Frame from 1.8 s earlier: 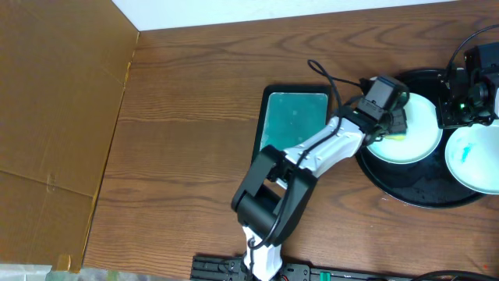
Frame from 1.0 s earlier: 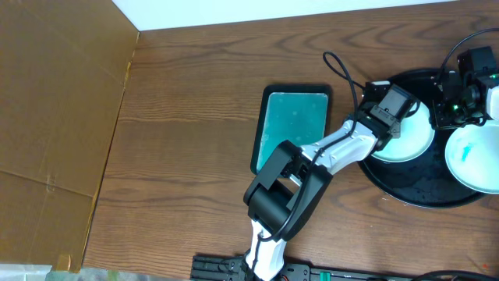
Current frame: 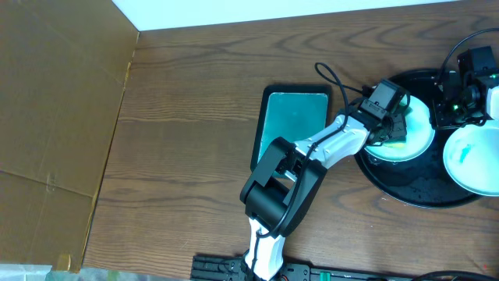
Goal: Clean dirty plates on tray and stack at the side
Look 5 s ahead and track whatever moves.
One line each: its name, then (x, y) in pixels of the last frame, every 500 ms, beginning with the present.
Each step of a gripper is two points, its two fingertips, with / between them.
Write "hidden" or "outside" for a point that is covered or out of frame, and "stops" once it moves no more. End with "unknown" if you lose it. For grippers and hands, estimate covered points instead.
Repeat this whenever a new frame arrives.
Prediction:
white plate: (398, 127) (396, 126) (395, 125) (397, 125) (401, 116) (414, 98) (418, 86) (411, 89) (404, 92) (400, 95) (401, 98)
yellow-green sponge: (397, 127) (376, 124) (380, 123) (388, 126) (358, 122) (304, 112) (271, 109) (266, 110) (261, 110) stops
left gripper: (391, 134)/(402, 135) (373, 128)/(383, 130) (376, 128)/(387, 129) (383, 132)/(393, 133) (354, 124)/(364, 126) (299, 111)/(309, 112) (266, 106)/(276, 108) (261, 107)/(271, 108) (256, 107)/(266, 108) stops
right gripper: (430, 120)/(434, 126) (429, 120)/(432, 126) (429, 119)/(432, 125) (429, 119)/(432, 125) (426, 112)/(430, 117) (419, 94)/(426, 98) (411, 86)/(419, 88) (406, 88)/(414, 91) (401, 91)/(409, 94) (401, 91)/(409, 95) (407, 89)/(414, 94)

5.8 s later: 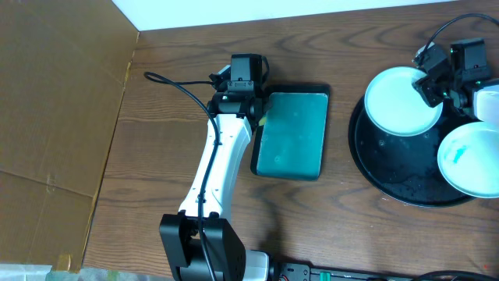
white plate: (403, 101) (402, 92) (402, 80) (434, 86) (453, 82) (456, 80) (456, 80) (457, 83) (461, 87) (485, 61) hidden
white plate with green smear: (481, 159) (473, 159) (464, 158) (463, 158) (459, 161) (459, 162) (459, 162) (458, 164) (455, 172) stops
round black tray: (428, 137) (424, 133) (419, 129) stops
right gripper: (416, 85)/(423, 92) (424, 75)/(431, 82) (434, 65)/(439, 71) (437, 71)/(445, 78) (456, 74)/(463, 80) outside (480, 75)/(489, 82) (478, 79)/(487, 85) (487, 74)/(494, 81) outside outside

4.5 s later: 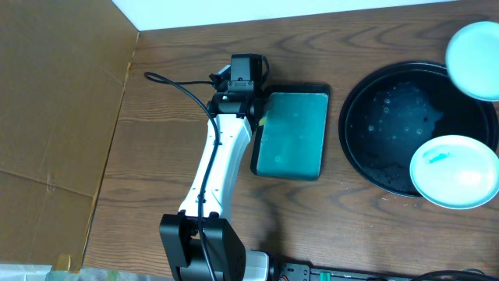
white plate with green smear: (455, 172) (455, 172) (455, 172) (455, 172) (455, 172) (455, 172) (455, 172) (455, 172) (449, 167) (431, 145) (413, 111)
right gripper: outside outside outside outside outside (471, 151)/(491, 154) (460, 173)/(485, 189) (455, 181)/(478, 202) (457, 176)/(470, 189) (455, 160)/(462, 168) (447, 121)/(451, 130)

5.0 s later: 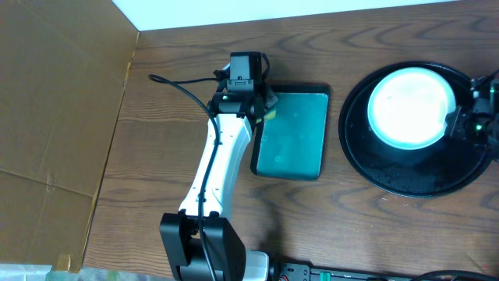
white plate with green smear: (412, 108) (401, 124) (406, 128) (407, 129) (407, 130) (406, 130) (406, 130) (406, 129) (405, 128) (404, 126) (408, 124)
yellow-green sponge: (266, 106) (313, 101) (369, 99) (387, 108) (402, 120) (394, 124) (394, 121) (396, 117) (392, 113) (388, 108) (363, 100)
left gripper: (262, 107)/(272, 105) (308, 105)/(318, 104) (363, 112)/(373, 112) (380, 122)/(391, 122) (395, 132)/(406, 133) (388, 132)/(398, 133) (390, 130)/(401, 131) (392, 127)/(403, 127) (388, 122)/(399, 122) (383, 118)/(394, 117) (361, 109)/(371, 108)
right gripper: (447, 119)/(451, 128) (434, 131)/(438, 138) (436, 136)/(441, 141) (438, 132)/(442, 138) (440, 134)/(444, 141) (440, 136)/(444, 142) (440, 137)/(444, 142) (439, 136)/(443, 142) (439, 136)/(443, 142) (438, 135)/(442, 141) (442, 129)/(446, 137)

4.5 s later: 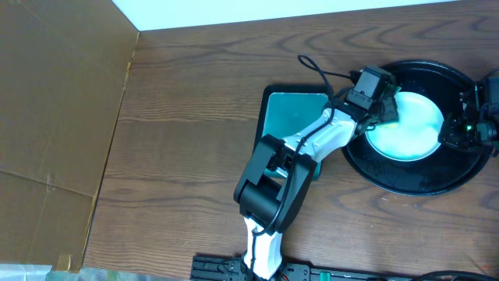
white plate with green smear: (404, 126) (408, 124) (412, 121) (416, 114) (420, 93) (431, 77) (446, 69) (472, 72) (497, 75) hidden hidden
yellow-green sponge: (388, 108) (363, 100) (339, 91) (314, 90) (288, 120) (288, 130) stops
left gripper: (383, 118)/(394, 117) (361, 109)/(371, 108) (338, 100)/(349, 98) (314, 98)/(324, 95) (284, 123)/(296, 118) (272, 129)/(298, 120) (266, 117)/(291, 105) stops
right gripper: (438, 135)/(442, 141) (442, 129)/(446, 137) (447, 124)/(449, 132) (445, 117)/(448, 124) (421, 102)/(429, 100) (439, 56)/(446, 62) (441, 47)/(448, 55) outside outside outside outside

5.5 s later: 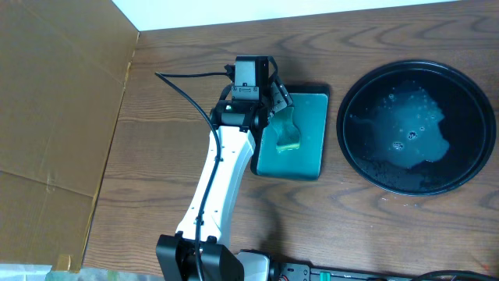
left gripper: (264, 118)/(289, 105) (264, 118)/(289, 105) (264, 118)/(289, 105) (264, 118)/(289, 105) (264, 118)/(289, 105) (264, 118)/(289, 105) (264, 119)/(289, 106) (264, 120)/(289, 107) (264, 122)/(288, 110) (254, 148)/(281, 148) (251, 186)/(278, 190)
right gripper: outside (481, 162)/(496, 170) (479, 167)/(494, 176) (474, 188)/(490, 201) (475, 199)/(490, 214) stops

